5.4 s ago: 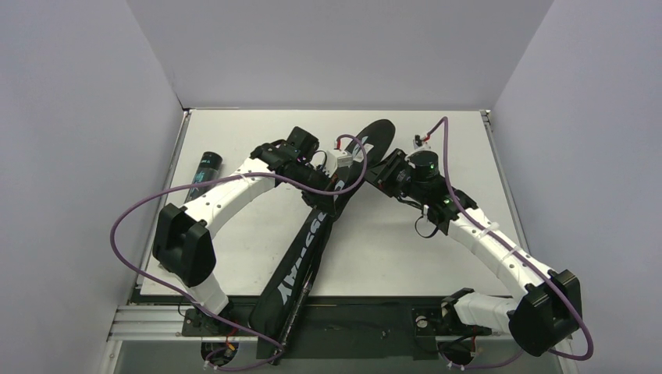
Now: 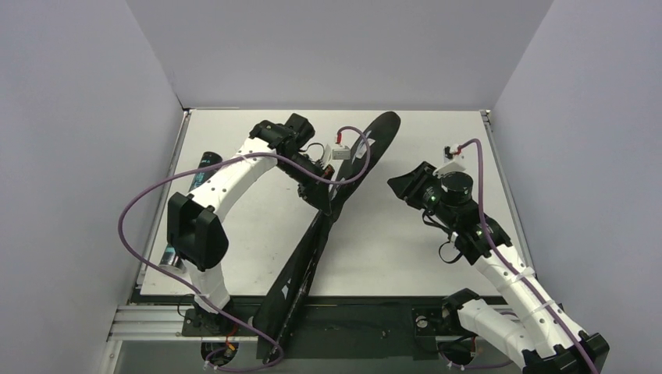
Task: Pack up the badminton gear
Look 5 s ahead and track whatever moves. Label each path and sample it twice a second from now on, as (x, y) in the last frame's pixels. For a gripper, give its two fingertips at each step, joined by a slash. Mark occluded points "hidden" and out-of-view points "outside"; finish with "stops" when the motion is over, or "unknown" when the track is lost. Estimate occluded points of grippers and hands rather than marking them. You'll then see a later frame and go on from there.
robot's right gripper: (390, 180)/(395, 182) (381, 173)/(383, 175) (371, 169)/(374, 170) (362, 168)/(367, 170) (360, 168)/(364, 169) (365, 165)/(366, 166) (363, 164)/(365, 165) (358, 164)/(359, 164) (357, 165)/(360, 166) (360, 171)/(366, 172) (355, 191)/(361, 193)

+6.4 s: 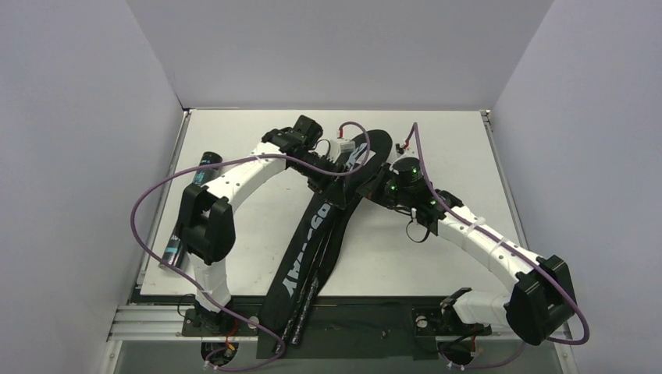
badminton racket one: (331, 241) (333, 236) (334, 231) (330, 225) (325, 223) stops
badminton racket two: (337, 237) (337, 233) (337, 230) (332, 225) (327, 223) stops
robot's left gripper: (335, 199)/(346, 207) (347, 197)/(356, 206) (353, 201)/(353, 201) (344, 183)/(344, 183) (344, 183)/(344, 183) (344, 183)/(344, 183) (344, 183)/(344, 183) (344, 184)/(344, 184) (347, 187)/(347, 187) stops
robot's right gripper: (358, 190)/(358, 190) (356, 183)/(356, 183) (354, 173)/(354, 173) (376, 173)/(381, 176) (364, 169)/(368, 173) (348, 147)/(351, 151) (339, 158)/(342, 162) (348, 161)/(354, 164) (350, 156)/(358, 158) stops

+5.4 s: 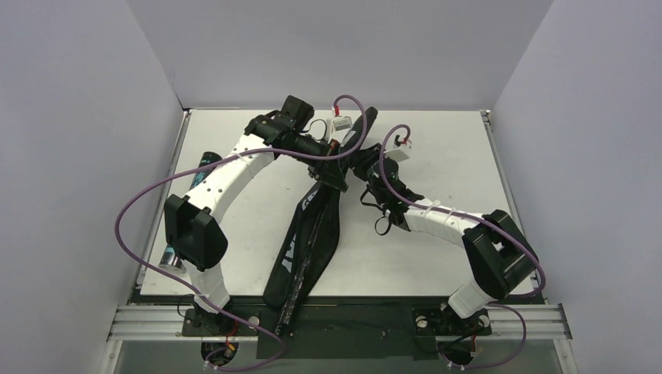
robot's right gripper: (354, 152)/(356, 154) (358, 157)/(361, 160) (351, 166)/(356, 170) (356, 159)/(361, 163) (353, 160)/(357, 165) (349, 160)/(353, 166) (350, 155)/(353, 160) stops

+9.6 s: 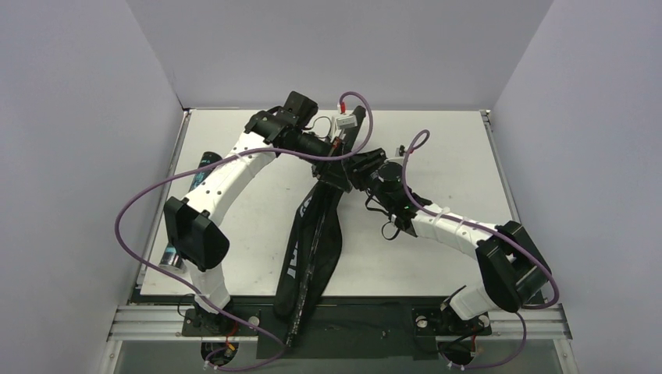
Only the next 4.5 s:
black Crossway racket bag: (319, 220) (322, 222) (323, 222) (324, 223) (334, 220) stops
badminton racket one: (324, 228) (327, 230) (328, 230) (330, 232) (335, 237) stops
badminton racket two: (326, 227) (329, 229) (330, 229) (332, 231) (343, 233) stops
robot's left gripper: (351, 190)/(351, 190) (355, 192)/(355, 192) (356, 193)/(356, 193) (354, 194)/(354, 194) (345, 180)/(346, 181) (333, 185)/(339, 189) (359, 211)/(366, 219) (361, 220)/(368, 227) (358, 224)/(365, 233) (359, 225)/(367, 235)
robot's right gripper: (342, 158)/(344, 163) (348, 163)/(352, 168) (348, 162)/(350, 164) (356, 167)/(356, 167) (360, 175)/(360, 175) (377, 185)/(380, 188) (399, 202)/(403, 207) (395, 206)/(400, 212) (398, 202)/(403, 208) (403, 202)/(409, 208)

